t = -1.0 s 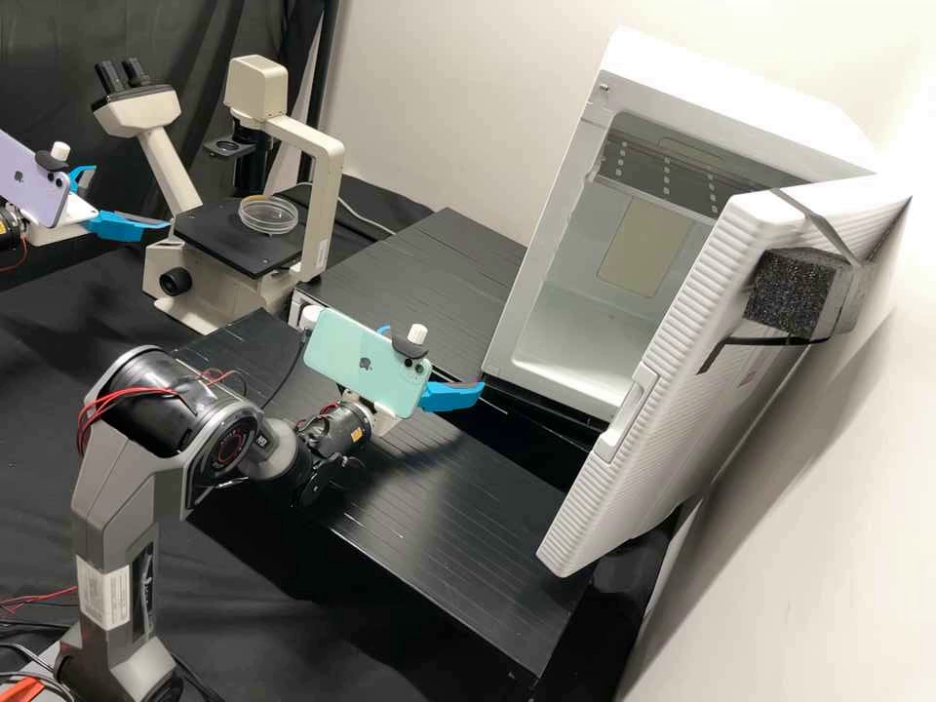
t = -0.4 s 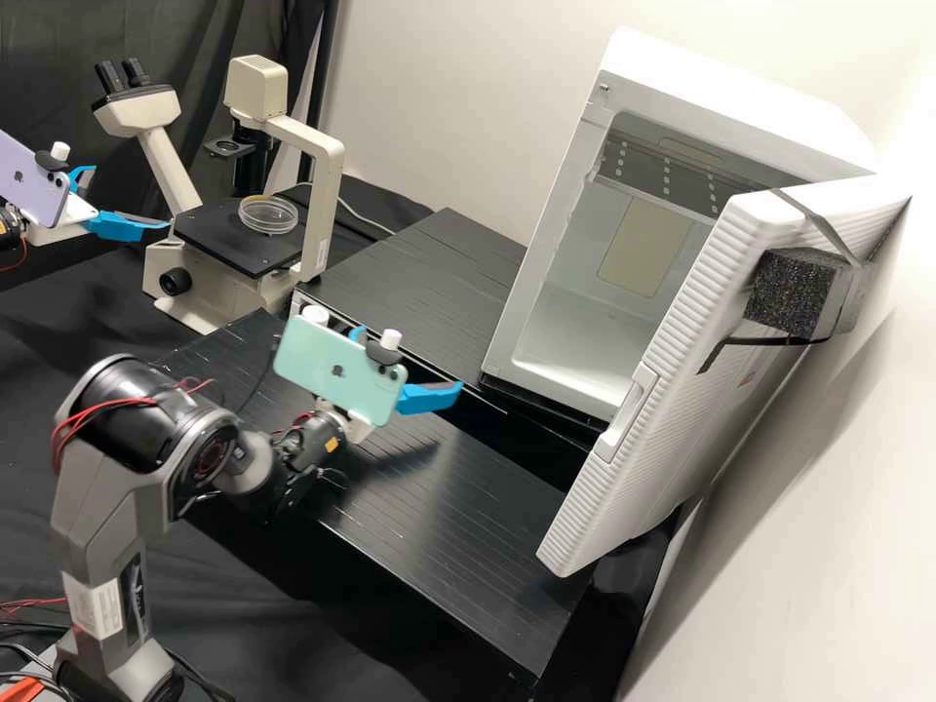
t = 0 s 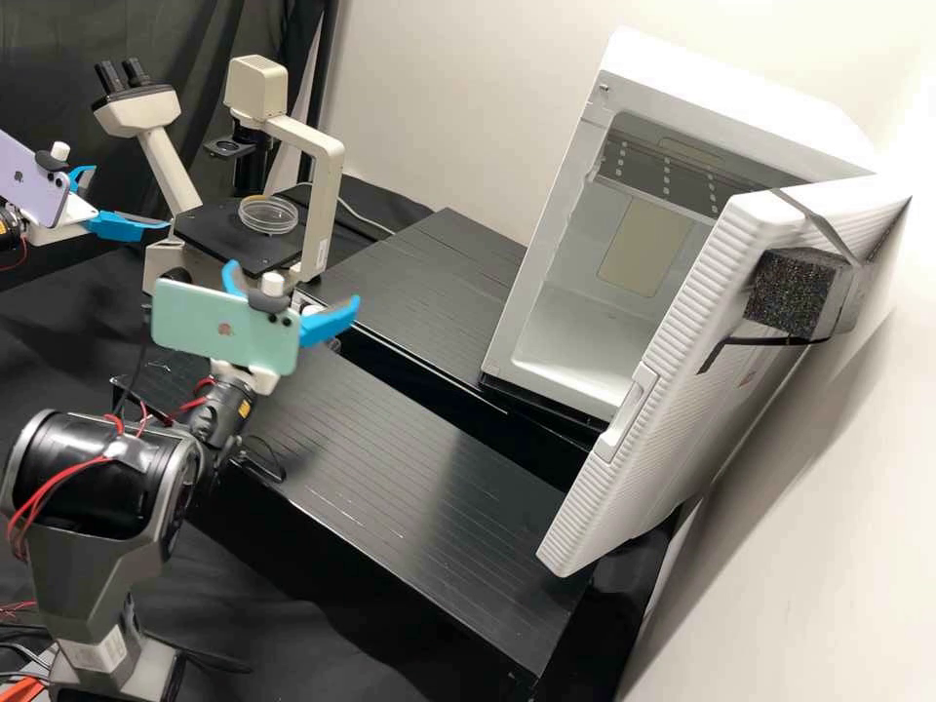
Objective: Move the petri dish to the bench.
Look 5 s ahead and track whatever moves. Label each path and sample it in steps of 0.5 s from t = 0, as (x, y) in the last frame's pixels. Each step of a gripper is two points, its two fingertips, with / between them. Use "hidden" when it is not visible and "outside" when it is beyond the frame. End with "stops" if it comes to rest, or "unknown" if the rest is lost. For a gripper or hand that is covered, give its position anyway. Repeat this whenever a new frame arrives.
robot's right gripper: (356, 306)/(220, 267) (303, 242)/(166, 219) (295, 229)/(170, 208) (308, 216)/(190, 194) (300, 218)/(187, 192) (307, 234)/(201, 199) (311, 226)/(207, 201) (312, 233)/(210, 198) (312, 237)/(211, 203) (296, 223)/(234, 205) (292, 228)/(231, 210)

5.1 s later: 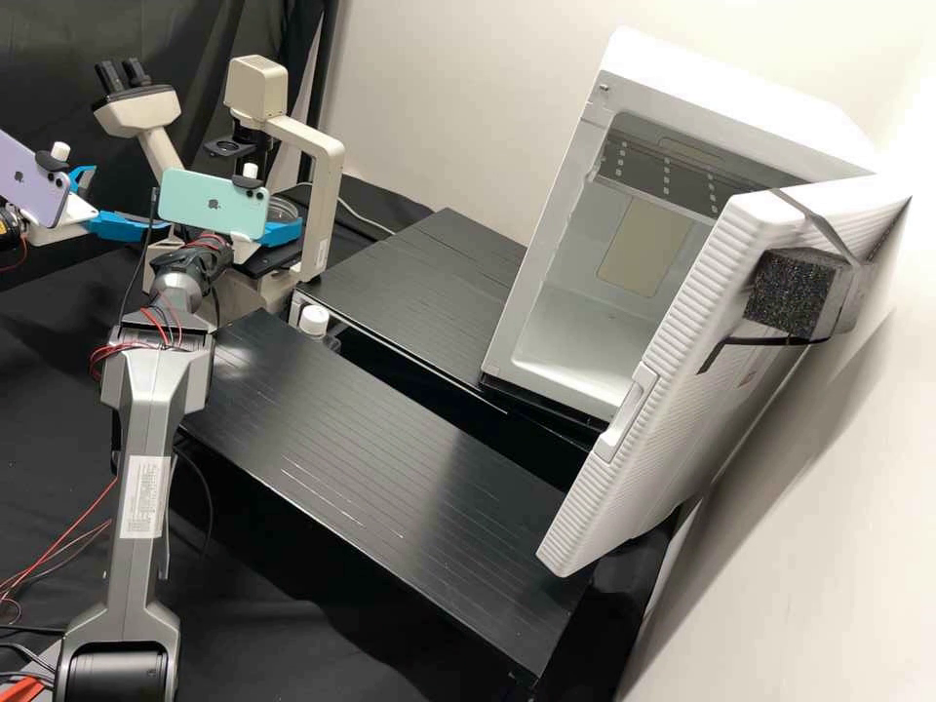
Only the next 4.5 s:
clear petri dish: (268, 215) (266, 215) (263, 218) (261, 224) (260, 232) (259, 240) (297, 304) (344, 383) (376, 427) (377, 430)
robot's right gripper: (292, 228)/(230, 210) (292, 230)/(231, 210) (291, 235)/(230, 216) (280, 228)/(214, 209) (283, 230)/(214, 211) (289, 239)/(216, 221) (327, 308)/(252, 286) (384, 408)/(316, 372) (410, 458)/(319, 402) (416, 468)/(308, 398)

